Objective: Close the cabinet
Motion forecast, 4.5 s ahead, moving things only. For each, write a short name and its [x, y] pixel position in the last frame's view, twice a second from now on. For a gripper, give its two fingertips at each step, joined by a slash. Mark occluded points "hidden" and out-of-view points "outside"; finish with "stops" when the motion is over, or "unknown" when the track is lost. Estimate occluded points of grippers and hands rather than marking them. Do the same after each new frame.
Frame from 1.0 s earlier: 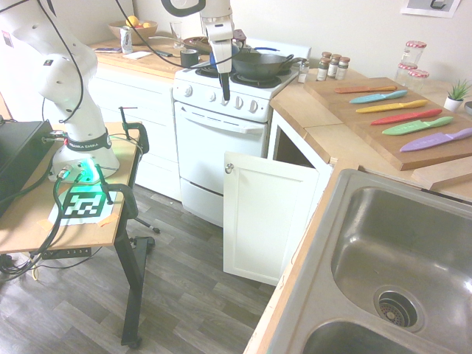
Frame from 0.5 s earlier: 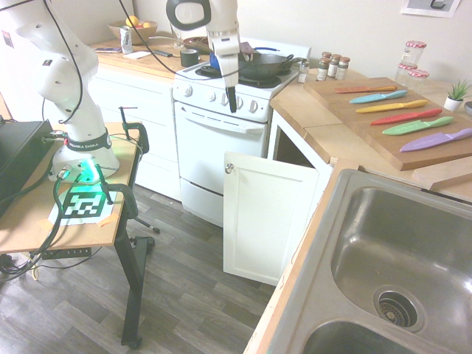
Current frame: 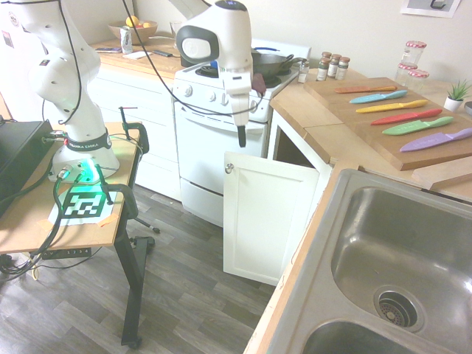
white cabinet door: [265, 219] [265, 219] [265, 219] [265, 219] [266, 218] [265, 218] [265, 218] [265, 218] [269, 215] [277, 210]
gripper: [242, 142]/[240, 127] [250, 171]/[248, 153] [260, 173]/[255, 157] [263, 178]/[256, 164] [263, 180]/[256, 166] [262, 179]/[257, 167] [261, 175]/[258, 169] [259, 169]/[259, 169] [256, 164]/[256, 164] [262, 144]/[262, 144]

